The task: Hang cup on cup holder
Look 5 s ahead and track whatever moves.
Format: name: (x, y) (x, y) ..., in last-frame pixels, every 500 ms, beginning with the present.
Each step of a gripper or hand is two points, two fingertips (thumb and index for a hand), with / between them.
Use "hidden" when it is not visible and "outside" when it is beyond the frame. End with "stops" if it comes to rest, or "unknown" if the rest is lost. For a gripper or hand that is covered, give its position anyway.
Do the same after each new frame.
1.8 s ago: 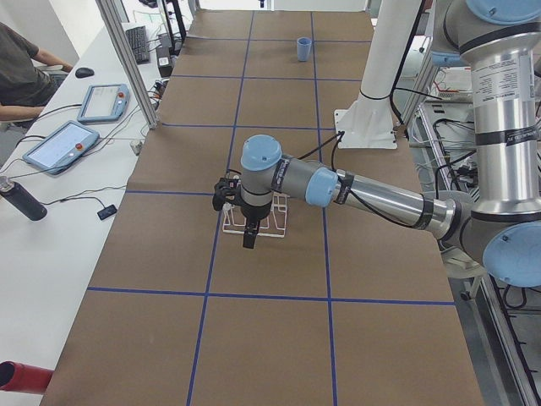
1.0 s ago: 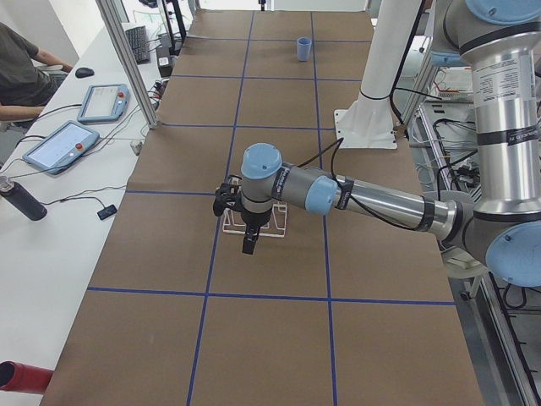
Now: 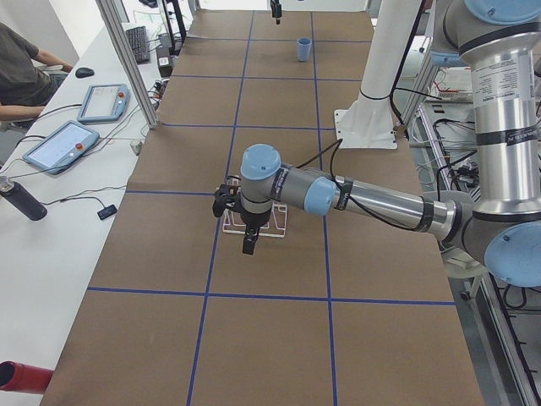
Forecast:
light blue cup: (303, 49) (303, 49) (303, 49) (303, 49) (303, 49) (298, 47) (285, 43) (272, 39) (265, 37) (267, 38) (271, 42)
robot's left gripper: (249, 252)/(256, 226) (248, 251)/(255, 225) (246, 250)/(254, 225) (245, 250)/(253, 224) (243, 248)/(251, 223) (242, 248)/(250, 223) (234, 235)/(241, 209) (220, 177)/(225, 154) (227, 127)/(230, 104) (244, 102)/(246, 79) (255, 97)/(255, 74)
robot's right gripper: (277, 24)/(273, 18) (292, 36)/(287, 31) (296, 39)/(291, 34) (299, 42)/(294, 36) (299, 43)/(295, 39) (298, 41)/(298, 40) (288, 32)/(288, 32) (269, 31)/(269, 31) (262, 29)/(263, 29) (266, 34)/(266, 34) (268, 42)/(268, 42)

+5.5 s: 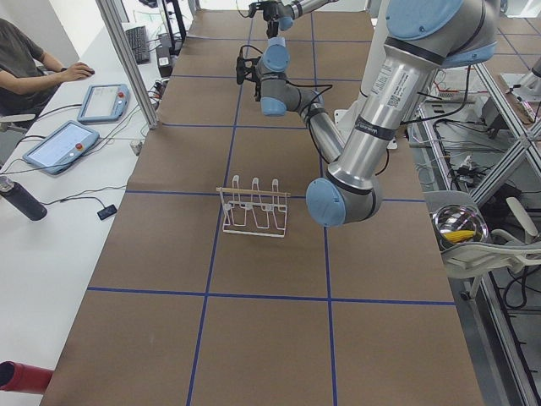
light blue cup: (276, 48) (275, 44) (273, 41) (273, 37) (273, 34) (274, 33) stops
robot's left gripper: (256, 96)/(257, 73) (258, 94)/(259, 72) (263, 81)/(260, 57) (269, 66)/(261, 44) (273, 61)/(264, 39) (276, 58)/(267, 37) (280, 54)/(271, 34) (279, 52)/(271, 32) stops

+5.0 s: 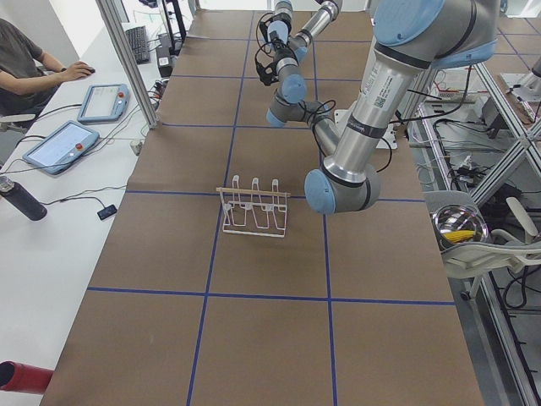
light blue cup: (278, 32) (271, 42) (264, 53) (244, 80) (224, 107) (204, 134) (213, 146) (224, 156) (230, 161) (236, 167) (238, 172)
human hand on the right: (87, 69)/(95, 71) (87, 69)/(95, 71) (87, 69)/(96, 71) (87, 69)/(95, 71) (87, 69)/(95, 71) (87, 69)/(95, 71) (87, 69)/(95, 71) (86, 68)/(94, 71) (80, 68)/(88, 68) (75, 67)/(81, 65) outside
human hand on the left: (73, 71)/(81, 69) (73, 71)/(81, 69) (73, 71)/(81, 69) (73, 71)/(81, 69) (73, 71)/(81, 69) (73, 71)/(81, 69) (73, 71)/(81, 69) (72, 71)/(81, 70) (71, 71)/(78, 71) (69, 72)/(76, 72) (63, 73)/(68, 75)
robot's left gripper: (281, 48)/(274, 33) (280, 50)/(274, 35) (267, 65)/(263, 48) (236, 92)/(234, 72) (202, 117)/(203, 97) (201, 138)/(203, 121) (210, 153)/(212, 138) (222, 159)/(224, 144) (231, 165)/(233, 151) (234, 169)/(236, 155) (234, 174)/(236, 160)
robot's right gripper: (279, 40)/(280, 42) (272, 24)/(278, 42) (269, 21)/(270, 38) (261, 19)/(259, 30) (254, 14)/(250, 17) (250, 17)/(246, 15) (244, 24)/(240, 19) stops

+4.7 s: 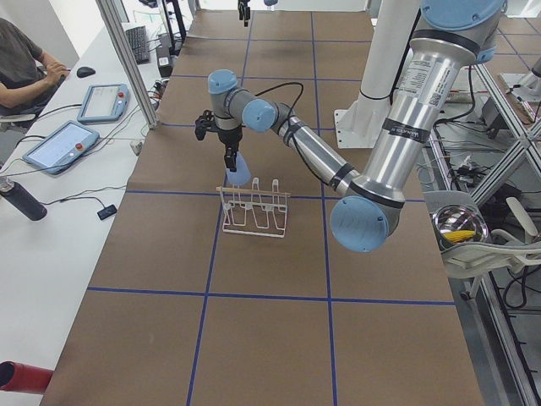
light blue cup: (238, 169) (238, 173) (238, 178) (239, 185) (240, 188) (240, 189) hidden hidden hidden hidden hidden
robot's left gripper: (234, 171)/(236, 157) (234, 175)/(237, 161) (234, 180)/(237, 166) (235, 183)/(239, 165) (226, 186)/(235, 168) (216, 227)/(227, 205) (221, 251)/(232, 227) (223, 248)/(234, 223) stops
robot's right gripper: (245, 26)/(240, 20) (245, 26)/(240, 20) (245, 26)/(240, 20) (244, 26)/(240, 20) (247, 13)/(244, 7) (258, 6)/outside stops

